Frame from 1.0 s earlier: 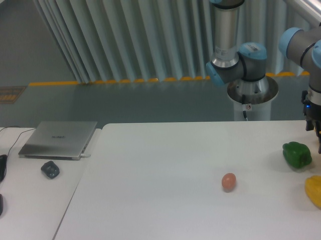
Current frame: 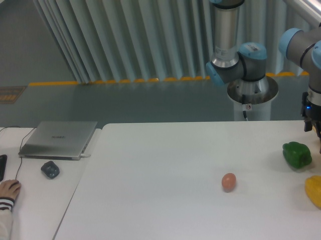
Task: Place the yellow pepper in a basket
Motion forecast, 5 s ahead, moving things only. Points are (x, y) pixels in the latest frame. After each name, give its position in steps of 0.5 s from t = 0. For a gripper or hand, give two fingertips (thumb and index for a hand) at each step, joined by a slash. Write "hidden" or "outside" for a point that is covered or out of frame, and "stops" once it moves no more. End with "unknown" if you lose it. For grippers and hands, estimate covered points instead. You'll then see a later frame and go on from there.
yellow bell pepper: (316, 191) (316, 191) (316, 191) (316, 191) (316, 191) (316, 191) (316, 191) (318, 192) (319, 190) (320, 172) hidden
black computer mouse: (10, 191) (9, 191) (9, 187) (13, 184) stops
human hand: (1, 185)/(12, 180) (1, 185)/(11, 181) (0, 182)/(6, 176) (2, 179)/(10, 173) (2, 179)/(11, 173) outside (0, 177)/(3, 171) (3, 179)/(12, 173) stops
gripper: outside/(307, 132) outside/(299, 142) outside/(295, 161) outside/(295, 173) outside/(299, 180) outside/(304, 186) outside/(307, 189) outside/(310, 194) outside/(311, 192) outside outside

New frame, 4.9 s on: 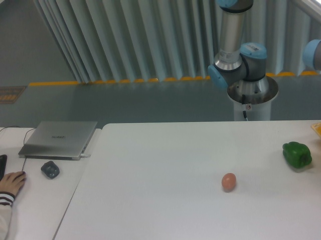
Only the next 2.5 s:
human hand: (3, 179)/(13, 172) (2, 179)/(10, 172) stops

